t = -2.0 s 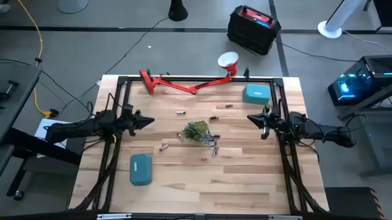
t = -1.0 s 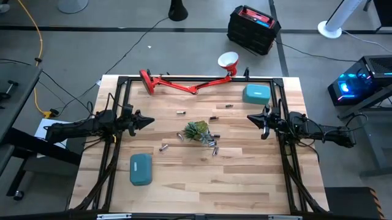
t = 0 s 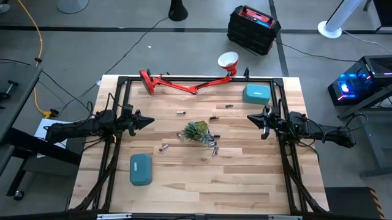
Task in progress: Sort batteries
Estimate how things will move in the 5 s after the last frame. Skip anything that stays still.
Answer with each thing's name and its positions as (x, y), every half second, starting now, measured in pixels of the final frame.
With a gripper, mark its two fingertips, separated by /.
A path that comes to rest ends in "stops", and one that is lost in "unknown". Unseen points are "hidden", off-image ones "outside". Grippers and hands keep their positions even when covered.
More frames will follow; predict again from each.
robot's left gripper: (154, 120)/(154, 120) (154, 120)/(154, 120) (154, 120)/(154, 120) (154, 120)/(154, 120) (154, 120)/(154, 120) (154, 120)/(154, 120) (154, 120)/(154, 120) (154, 120)/(154, 120) (154, 120)/(154, 120) (149, 107)/(149, 107) (161, 106)/(161, 106)
robot's right gripper: (247, 117)/(247, 117) (247, 117)/(247, 117) (247, 117)/(247, 117) (247, 117)/(247, 117) (247, 117)/(247, 117) (247, 117)/(247, 117) (249, 113)/(249, 113) (261, 92)/(261, 92) (240, 117)/(240, 117) (243, 96)/(248, 95) (257, 85)/(257, 85)

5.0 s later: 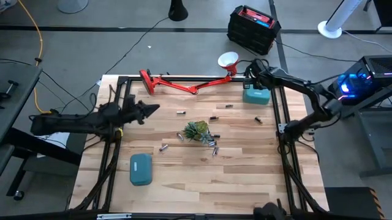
teal plastic container: (256, 94) (256, 94) (249, 106) (241, 118) (237, 125) (237, 125) (234, 127) stops
black battery: (229, 106) (229, 106) (212, 113) (195, 119) (184, 123) stops
robot's left gripper: (161, 106)/(161, 106) (191, 99)/(191, 99) (206, 110)/(206, 110) (224, 122)/(224, 122) (230, 111)/(230, 111) (230, 122)/(230, 122) (226, 126)/(226, 126) (216, 105)/(216, 105) (207, 99)/(207, 99) (183, 108)/(183, 108) (175, 107)/(175, 107)
robot's right gripper: (257, 85)/(257, 85) (258, 92)/(258, 92) (239, 113)/(239, 113) (245, 126)/(245, 126) (250, 138)/(250, 138) (243, 130)/(243, 130) (237, 118)/(237, 118) (247, 113)/(247, 113) (257, 120)/(257, 120) (254, 121)/(261, 118) (256, 124)/(262, 121)

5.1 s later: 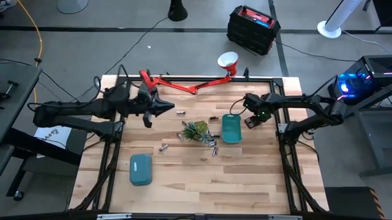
black battery: (258, 120) hidden hidden (227, 130) (227, 130) (228, 130) (230, 131) hidden hidden hidden hidden
black battery: (214, 118) (214, 118) (214, 118) (214, 118) hidden hidden hidden hidden (231, 136) stops
robot's left gripper: (174, 105)/(174, 105) (155, 91)/(155, 91) (169, 98)/(169, 98) (167, 92)/(167, 92) (167, 92)/(167, 92) (167, 92)/(167, 92) (166, 87)/(166, 87) stops
robot's right gripper: (256, 125)/(261, 122) (248, 118)/(248, 118) (230, 129)/(233, 127) (216, 119)/(220, 115) (211, 117)/(212, 111) (214, 120)/(214, 115) (222, 110)/(222, 109) (233, 131)/(236, 129) (214, 132)/(217, 126) (215, 137)/(215, 130) (215, 133)/(215, 132)

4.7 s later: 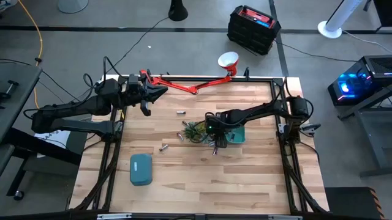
robot's left gripper: (168, 88)/(168, 88) (168, 88)/(168, 88) (168, 88)/(168, 88) (169, 92)/(169, 92) (169, 92)/(169, 92) (169, 91)/(169, 91) (169, 91)/(169, 91) (170, 92)/(170, 92) (173, 126)/(174, 129) (149, 166)/(149, 167) (121, 167)/(121, 167)
robot's right gripper: (216, 137)/(216, 131) (217, 124)/(217, 124) (235, 131)/(237, 127) (214, 138)/(216, 131) (209, 141)/(211, 135) (213, 133)/(213, 132) (237, 128)/(238, 127) (232, 128)/(237, 123) (230, 123)/(235, 118) (218, 126)/(221, 121) (212, 132)/(212, 132)

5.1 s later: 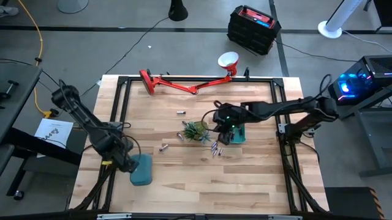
dark teal plastic container: (141, 169) (146, 169) (178, 169) (183, 171) (182, 171) (180, 174) (183, 172) (186, 170) (187, 169) (184, 169) (172, 178)
robot's left gripper: (122, 165)/(122, 165) (135, 167)/(135, 167) (170, 161)/(170, 161) (172, 160)/(172, 160) (175, 163)/(175, 163) (173, 161)/(173, 161) (159, 150)/(159, 150) (167, 166)/(167, 166) (167, 167)/(167, 167) (171, 163)/(171, 163) (160, 169)/(160, 169)
robot's right gripper: (214, 131)/(214, 131) (221, 128)/(221, 128) (220, 162)/(220, 162) (204, 179)/(204, 179) (194, 175)/(194, 175) (186, 170)/(186, 170) (183, 161)/(183, 161) (186, 167)/(186, 167) (181, 168)/(181, 168) (189, 167)/(189, 167) (181, 166)/(181, 166)

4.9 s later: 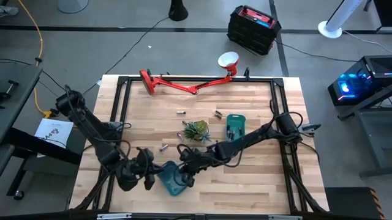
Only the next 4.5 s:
silver battery: (164, 147) (164, 147) hidden hidden hidden hidden hidden (174, 190) stops
robot's left gripper: (163, 170)/(163, 170) (160, 154)/(161, 156) (161, 140)/(167, 147) (160, 146)/(164, 151) (163, 150)/(164, 151) (168, 176)/(168, 181) (174, 138)/(176, 146) (181, 131)/(178, 139) (176, 138)/(175, 139) (172, 144)/(172, 145)
robot's right gripper: (180, 171)/(180, 171) (190, 153)/(190, 153) (215, 147)/(215, 147) (217, 149)/(217, 149) (221, 147)/(221, 147) (224, 144)/(224, 144) stops

